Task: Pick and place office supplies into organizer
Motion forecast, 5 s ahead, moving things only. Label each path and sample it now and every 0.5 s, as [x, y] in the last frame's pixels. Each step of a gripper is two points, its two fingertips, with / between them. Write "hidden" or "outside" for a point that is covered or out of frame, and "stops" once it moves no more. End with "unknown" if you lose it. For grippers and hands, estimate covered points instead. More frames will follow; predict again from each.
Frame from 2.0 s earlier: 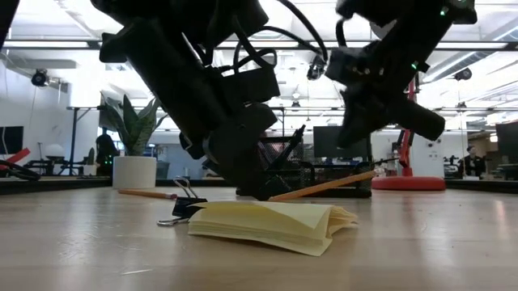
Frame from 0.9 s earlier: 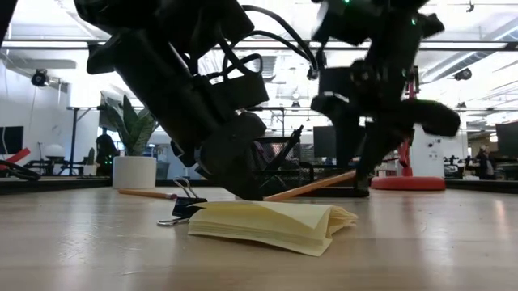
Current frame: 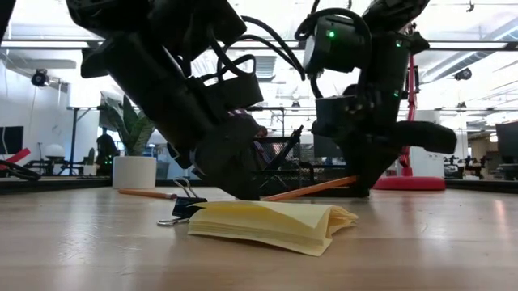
orange pencil: [317, 188] [309, 145] [299, 112] [293, 124] [284, 137] [283, 141] stops
robot's left gripper: [241, 216]/[241, 216] [210, 139]/[210, 139] [201, 11]/[201, 11] [169, 22]/[169, 22] [163, 38]/[163, 38] [157, 31]/[157, 31] [113, 120]/[113, 120] [128, 160]/[128, 160] [118, 172]/[118, 172] [123, 183]/[123, 183] [120, 189]/[120, 189]
robot's right gripper: [360, 200]/[355, 198] [338, 89]/[338, 89] [324, 93]/[323, 92] [322, 84]/[321, 84] [305, 120]/[304, 120] [315, 107]/[303, 98] [235, 9]/[240, 30] [192, 96]/[193, 97] [180, 93]/[181, 93] [179, 92]/[180, 92] [181, 88]/[181, 89]

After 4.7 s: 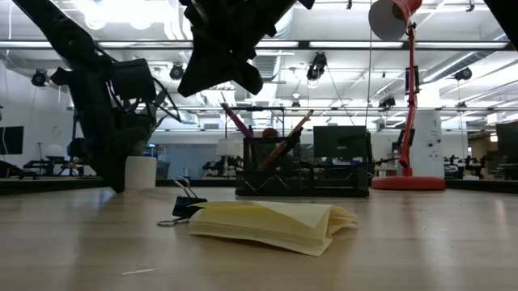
orange pencil: [136, 192] [145, 194] [154, 195] [159, 196] [155, 195] [154, 195] [167, 196] [167, 194] [166, 194] [166, 194] [169, 190]
robot's left gripper: [120, 188]/[120, 188] [153, 157]/[153, 157] [166, 178]/[166, 178] [161, 175]/[161, 175] [159, 186]/[159, 186] [173, 169]/[173, 169] [168, 187]/[168, 187] [141, 180]/[141, 180] [124, 176]/[124, 176] [128, 180]/[128, 180] [127, 181]/[127, 181]
robot's right gripper: [180, 92]/[180, 93] [190, 92]/[191, 93] [186, 82]/[187, 82] [189, 84]/[189, 84] [189, 84]/[189, 85] [192, 83]/[193, 85] stops

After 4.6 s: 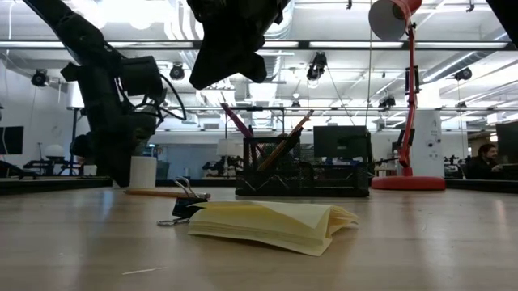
orange pencil: [166, 194] [170, 189] [173, 184] [176, 179] stops
robot's left gripper: [126, 182]/[126, 182] [127, 182]/[127, 182] [129, 185]/[129, 185] [134, 196]/[134, 196] stops
robot's right gripper: [192, 84]/[194, 86] [192, 83]/[194, 86] [192, 83]/[194, 86] [205, 89]/[207, 92] [187, 110]/[197, 113] [198, 168]/[213, 166] [193, 169]/[209, 167] [198, 184]/[211, 180] [195, 176]/[204, 174] [195, 173]/[201, 172] [196, 177]/[205, 175]

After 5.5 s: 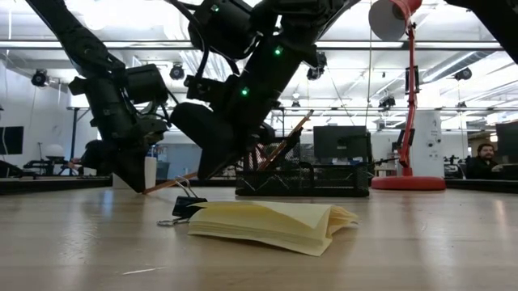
orange pencil: [180, 179] [172, 181] [236, 101] [321, 86] [303, 101] [294, 115] [290, 128] [287, 138] stops
robot's left gripper: [137, 194]/[137, 194] [158, 157]/[158, 157] [172, 41]/[172, 41] [167, 31]/[167, 31] [176, 29]/[176, 29] [179, 7]/[179, 7] [178, 6]/[178, 6] [180, 10]/[180, 10] [154, 83]/[154, 83] [91, 93]/[91, 93] [57, 130]/[57, 130]
robot's right gripper: [200, 179]/[203, 178] [205, 178]/[207, 178] [255, 102]/[255, 101] [357, 61]/[356, 60] [333, 69]/[332, 69] [314, 102]/[312, 102] [296, 110]/[292, 109] [300, 90]/[284, 79] [346, 90]/[315, 86] [217, 47]/[214, 57] [133, 156]/[166, 142]

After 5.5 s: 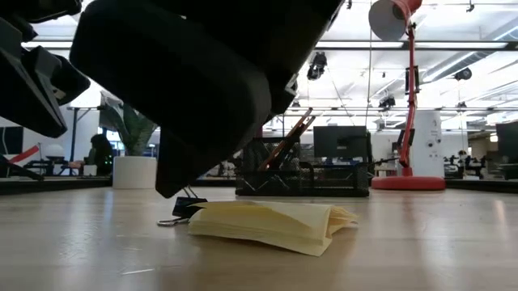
black binder clip: [185, 205] [185, 205] [217, 170] [257, 126] [297, 82] [317, 106] [293, 136] [279, 164] hidden hidden hidden
robot's left gripper: [54, 122]/[54, 122] [58, 119]/[58, 119] [62, 122]/[62, 122] [70, 116]/[70, 116] [111, 66]/[111, 66] [99, 85]/[99, 85] [122, 104]/[122, 104] [126, 112]/[126, 112] stops
robot's right gripper: [166, 188]/[195, 167] [181, 206]/[199, 192] [185, 208]/[192, 203] [218, 123]/[218, 123] [299, 57]/[299, 58] [321, 96]/[321, 96] [290, 127]/[291, 127] [280, 158]/[280, 158] [281, 158]/[292, 161] [278, 136]/[272, 135] [244, 200]/[243, 191]

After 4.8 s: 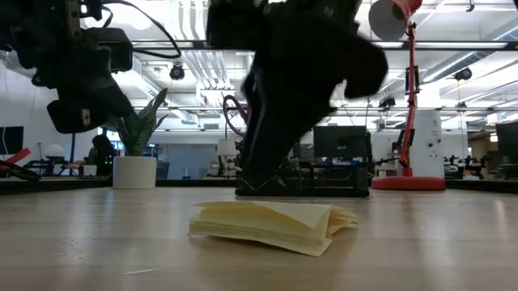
orange pencil: hidden hidden hidden hidden [287, 138] [287, 138] [287, 138] [287, 138] [280, 139] [276, 140] [276, 140]
small black marker: hidden hidden hidden hidden [265, 134] [337, 80] [333, 92] [284, 124] [263, 156] hidden hidden
black mesh desk organizer: [296, 171] [296, 171] [296, 171] [296, 171] [296, 171] [296, 171] [296, 171] [296, 171] [289, 171] [285, 171] [285, 171]
robot's left gripper: [128, 108]/[128, 108] [125, 105]/[125, 105] [125, 104]/[125, 104] [125, 104]/[125, 104] [130, 95]/[130, 95] [131, 95]/[131, 95] [130, 90]/[130, 90] [130, 90]/[130, 90] [131, 91]/[131, 91] [132, 91]/[132, 91] [125, 67]/[125, 67]
robot's right gripper: [248, 172]/[243, 166] [238, 208]/[239, 198] [247, 223]/[247, 218] [244, 217]/[243, 215] [246, 134]/[247, 134] [359, 67]/[363, 67] [345, 97]/[350, 100] [281, 124]/[284, 126] [265, 155]/[269, 155] [260, 145]/[273, 148] [309, 81]/[306, 97]

